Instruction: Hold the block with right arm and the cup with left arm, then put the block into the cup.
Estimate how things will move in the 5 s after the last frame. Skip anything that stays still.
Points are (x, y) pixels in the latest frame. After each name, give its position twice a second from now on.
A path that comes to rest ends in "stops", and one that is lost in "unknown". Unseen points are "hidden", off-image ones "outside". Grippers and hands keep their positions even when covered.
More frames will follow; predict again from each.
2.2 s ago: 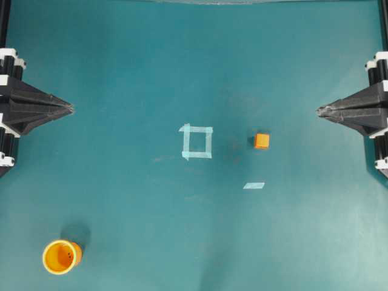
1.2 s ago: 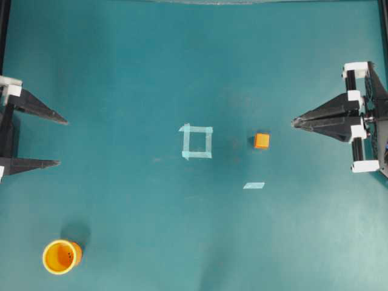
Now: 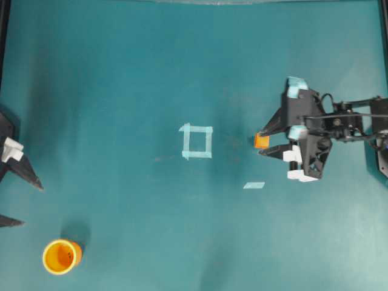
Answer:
orange cup: (62, 256) (62, 256) (62, 256) (64, 257) (69, 260) (85, 271) (104, 252) (126, 233) (151, 228) (171, 229) (179, 217)
robot's left gripper: (25, 203) (30, 211) (37, 236) (50, 250) (60, 258) (75, 268) (89, 254) (123, 230) (134, 230) (157, 229) (178, 215)
robot's right gripper: (269, 142) (268, 143) (269, 140) (270, 139) (270, 136) (270, 136) (270, 130) stops

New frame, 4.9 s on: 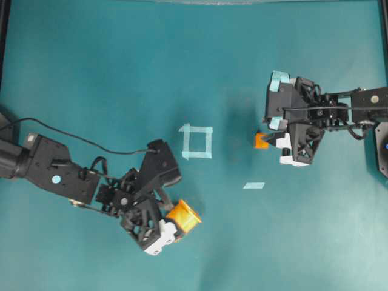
orange cup: (181, 219) (172, 208) (167, 202) (164, 200) (161, 198) (172, 190) (186, 179) (199, 149) (208, 140) (210, 142) (205, 142)
small orange block: (261, 141) (262, 142) (262, 143) (262, 143) (262, 143) (251, 140) (237, 136) (219, 130) (217, 131) (213, 140) (205, 144)
robot's left gripper: (176, 219) (177, 205) (165, 208) (154, 205) (150, 204) (152, 202) (184, 181) (195, 151) (205, 142) (208, 145) (203, 146)
robot's right gripper: (270, 128) (270, 135) (267, 142) (267, 145) (268, 146) (260, 142) (241, 134) (225, 128) (222, 129) (221, 133) (220, 132)

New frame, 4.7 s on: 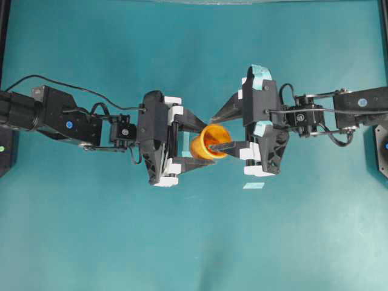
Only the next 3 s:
orange cup: (210, 142) (202, 142) (197, 141) (197, 141) (198, 141) stops
small orange block: (211, 143) (202, 144) (198, 144) (197, 144) (199, 144) stops
robot's left gripper: (207, 145) (199, 146) (194, 144) (194, 144) (195, 144) stops
robot's right gripper: (220, 133) (220, 132) (220, 131) (219, 129) (216, 129) (213, 129) (211, 129)

